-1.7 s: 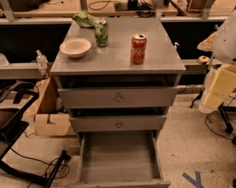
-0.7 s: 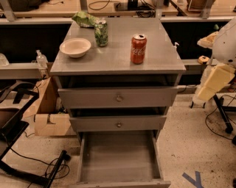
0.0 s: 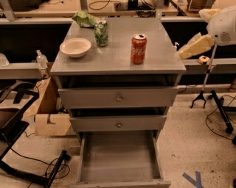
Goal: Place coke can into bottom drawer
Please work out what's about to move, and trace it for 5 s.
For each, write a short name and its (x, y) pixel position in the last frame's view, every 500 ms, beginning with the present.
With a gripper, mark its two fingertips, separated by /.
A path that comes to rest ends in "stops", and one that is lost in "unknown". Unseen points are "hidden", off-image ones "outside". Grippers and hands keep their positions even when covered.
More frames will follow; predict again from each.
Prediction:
red coke can: (139, 49) (139, 49) (139, 49) (139, 49) (139, 49) (139, 49) (138, 48) (137, 48) (136, 48) (138, 45) (140, 64)
robot gripper: (177, 56)/(200, 12) (165, 41)/(194, 7) (159, 36)/(191, 5) (144, 40)/(175, 15) (132, 44)/(160, 23) (130, 47)/(154, 30) (129, 46)/(147, 35) (129, 44)/(142, 37) (128, 44)/(141, 37) (129, 42)/(144, 32) (130, 63)/(146, 51)

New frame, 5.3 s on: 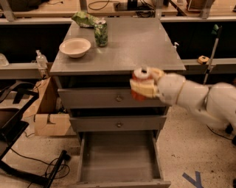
red coke can: (141, 84) (139, 110) (136, 112) (125, 123) (120, 133) (115, 140) (111, 141) (105, 146) (102, 150) (101, 152) (100, 152)
robot gripper: (131, 84)/(147, 70) (130, 110)/(143, 97) (127, 113)/(139, 100) (117, 125)/(127, 112) (113, 135)/(121, 123) (109, 143)/(116, 131) (105, 144)/(111, 131) (99, 149)/(105, 137) (97, 153)/(102, 142) (96, 155)/(101, 144) (96, 156)/(100, 145)

